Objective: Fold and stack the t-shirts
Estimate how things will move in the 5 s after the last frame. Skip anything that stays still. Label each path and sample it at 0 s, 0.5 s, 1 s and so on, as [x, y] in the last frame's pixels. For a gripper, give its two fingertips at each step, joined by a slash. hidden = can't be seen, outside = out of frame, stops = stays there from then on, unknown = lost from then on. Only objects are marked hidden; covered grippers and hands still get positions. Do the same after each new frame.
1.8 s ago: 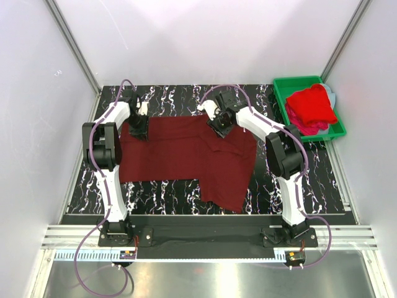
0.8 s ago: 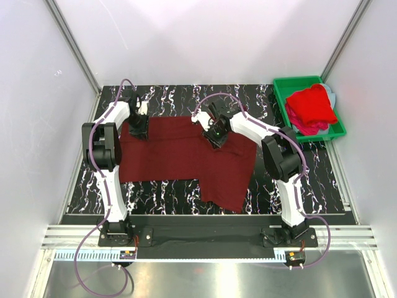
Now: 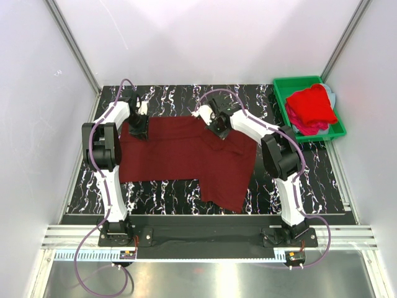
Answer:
robot's right gripper: [220, 137]/[220, 137] [220, 137]/[225, 131] [219, 141]/[223, 136] [221, 140]/[221, 140] [227, 132]/[227, 132] [225, 129]/[230, 122] [212, 142]/[215, 138] [216, 147]/[218, 143] [218, 145]/[221, 142] [221, 143]/[222, 140] [221, 144]/[222, 143]

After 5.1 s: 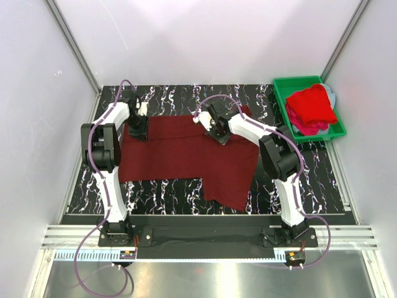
dark red t-shirt: [197, 153] [197, 153] [197, 153] [197, 154] [197, 154] [197, 154] [197, 152] [197, 148] [197, 146] stops
robot's left gripper: [143, 141]/[148, 141] [143, 141]/[148, 141] [143, 141]/[148, 141] [143, 141]/[148, 141] [141, 141]/[150, 141] [137, 135]/[147, 135] [135, 132]/[145, 132] [137, 128]/[149, 128] [140, 125]/[154, 126] [125, 110]/[143, 112] [121, 159]/[135, 158]
robot's right gripper: [221, 143]/[221, 143] [218, 140]/[218, 140] [211, 150]/[211, 150] [210, 154]/[214, 148] [231, 130]/[238, 127] [235, 119]/[242, 118] [234, 122]/[241, 123] [237, 116]/[245, 117] [239, 114]/[248, 114] [239, 106]/[250, 99] [248, 185]/[251, 175]

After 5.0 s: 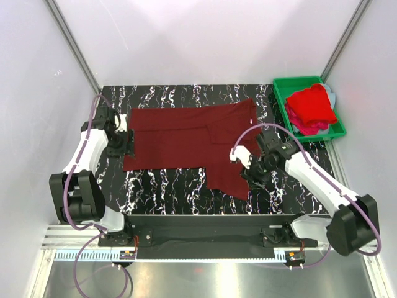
dark red t-shirt: [198, 144] [198, 144] [198, 144] [198, 144] [197, 144] [197, 143] [197, 142] [197, 141] [196, 139] [194, 134] [194, 129]
robot's left gripper: [120, 158]/[134, 158] [119, 157]/[132, 155] [119, 155]/[132, 154] [118, 155]/[132, 153] [116, 156]/[130, 154] [114, 170]/[126, 164] [120, 172]/[127, 168] [125, 170]/[126, 169] [126, 166]/[126, 166] [121, 153]/[121, 153] [121, 141]/[121, 141]
robot's right gripper: [249, 187]/[252, 178] [246, 203]/[246, 193] [243, 200]/[243, 190] [245, 203]/[244, 194] [245, 192]/[245, 192] [241, 179]/[241, 179] [242, 178]/[242, 178] [242, 178]/[242, 178] [245, 159]/[245, 159] [250, 146]/[250, 146] [247, 122]/[247, 122]

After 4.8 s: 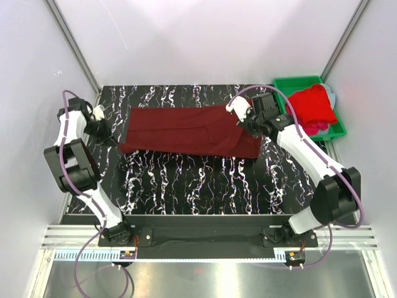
robot's left gripper: [120, 146]/[120, 146] [124, 125]/[124, 125] [131, 126]/[131, 126] [128, 119]/[128, 119] [122, 117]/[131, 116] [146, 118]/[153, 117] [148, 130]/[156, 129] stops
robot's right gripper: [249, 128]/[249, 128] [246, 109]/[246, 109] [244, 105]/[244, 105] [244, 103]/[244, 103] [244, 103]/[251, 96] [233, 109]/[242, 102] [209, 129]/[215, 125] [212, 121]/[219, 116] [210, 122]/[215, 118] [211, 129]/[216, 124] [211, 112]/[218, 105]

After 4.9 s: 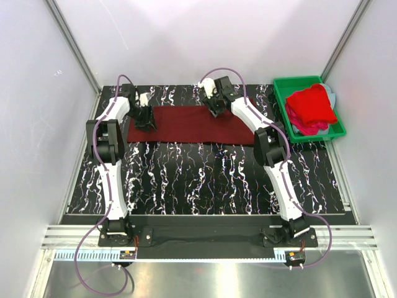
robot's left gripper: [151, 132]/[158, 131] [151, 133]/[158, 132] [149, 137]/[157, 135] [149, 138]/[156, 136] [148, 139]/[156, 138] [151, 151]/[159, 151] [153, 148]/[164, 151] [132, 133]/[144, 134] [123, 135]/[134, 135] [130, 137]/[131, 137] [142, 152]/[142, 152]
robot's right gripper: [211, 113]/[218, 106] [216, 119]/[223, 112] [224, 109]/[233, 101] [245, 120]/[254, 119] [235, 127]/[242, 129] [233, 124]/[241, 125] [231, 109]/[240, 109] [233, 104]/[241, 109] [237, 113]/[245, 119] [236, 113]/[244, 119] [236, 106]/[242, 110]

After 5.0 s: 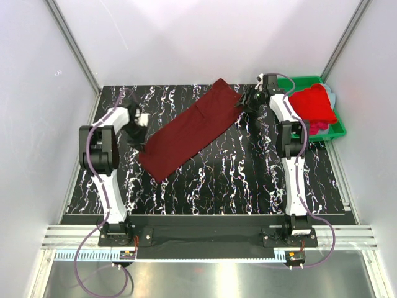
dark red t-shirt: [193, 130] [202, 137] [206, 142] [207, 142] [208, 142] [213, 141] stops
robot's left gripper: [144, 153]/[144, 153] [166, 166]/[166, 166] [170, 177]/[170, 177] [174, 177]/[174, 177] [182, 179]/[182, 179] [193, 185]/[193, 185] [186, 180]/[195, 185] [173, 178]/[182, 182] [173, 184]/[181, 185] [179, 185]/[187, 185] [181, 186]/[188, 185]
robot's right gripper: [236, 105]/[242, 110] [237, 103]/[243, 108] [242, 107]/[250, 111] [217, 110]/[225, 114] [221, 116]/[229, 120] [218, 109]/[226, 113] [220, 107]/[230, 110] [233, 124]/[244, 129] [237, 179]/[245, 186] [236, 186]/[244, 193] [233, 185]/[240, 192]

